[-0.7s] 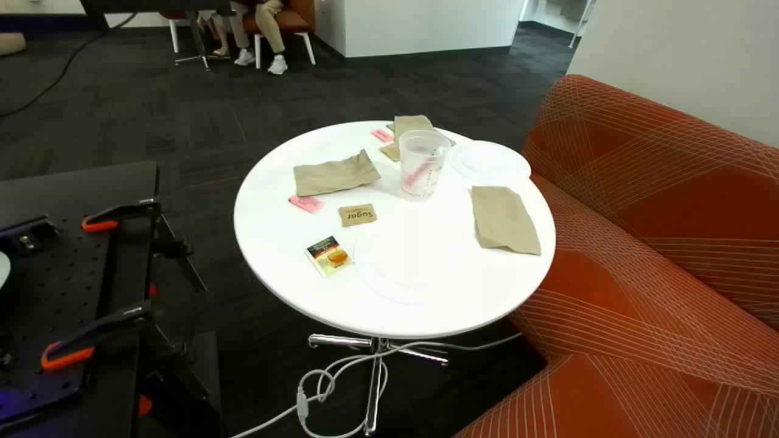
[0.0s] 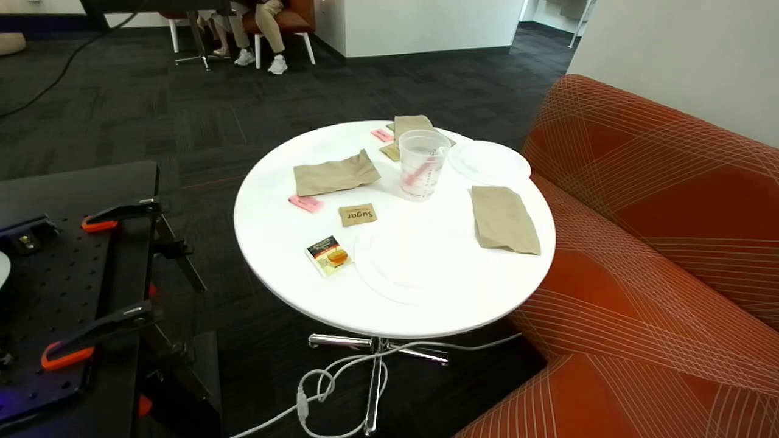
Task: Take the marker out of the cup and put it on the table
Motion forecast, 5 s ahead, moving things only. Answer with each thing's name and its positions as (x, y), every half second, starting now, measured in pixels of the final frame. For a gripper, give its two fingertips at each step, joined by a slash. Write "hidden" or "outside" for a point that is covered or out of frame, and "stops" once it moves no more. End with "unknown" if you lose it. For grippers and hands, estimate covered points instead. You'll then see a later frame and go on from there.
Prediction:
gripper: outside outside outside (406, 45)/(422, 30) (404, 92)/(419, 74) (406, 114)/(419, 94) (406, 118)/(419, 97) (407, 129)/(417, 116) (419, 136)/(429, 123) (430, 149)/(439, 137) (436, 153)/(443, 143)

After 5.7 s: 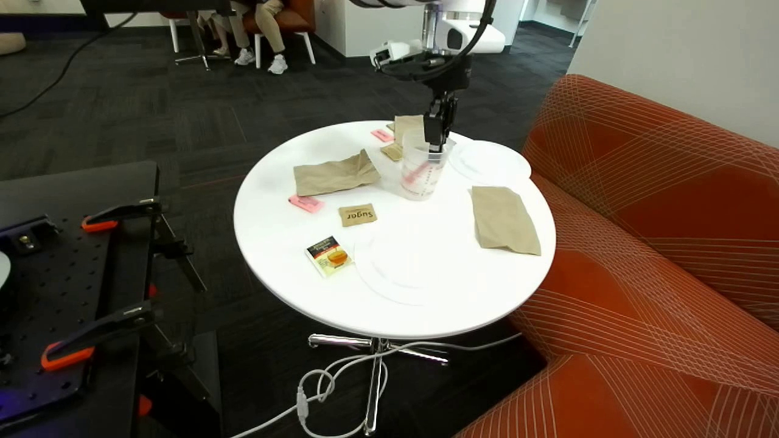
red and white marker: (425, 167) (425, 165) (427, 153) (431, 122) (428, 69) (386, 56) (357, 68) (347, 101) (350, 125) (353, 143) (355, 148)
gripper: (434, 162)/(438, 157) (434, 161)/(436, 157) (433, 146)/(436, 143) (434, 116)/(439, 113) (433, 55)/(436, 53) (393, 39)/(393, 37) (365, 53)/(362, 50) (358, 91)/(352, 89) (360, 124)/(354, 121) (366, 134)/(360, 130) (381, 135)/(360, 122)

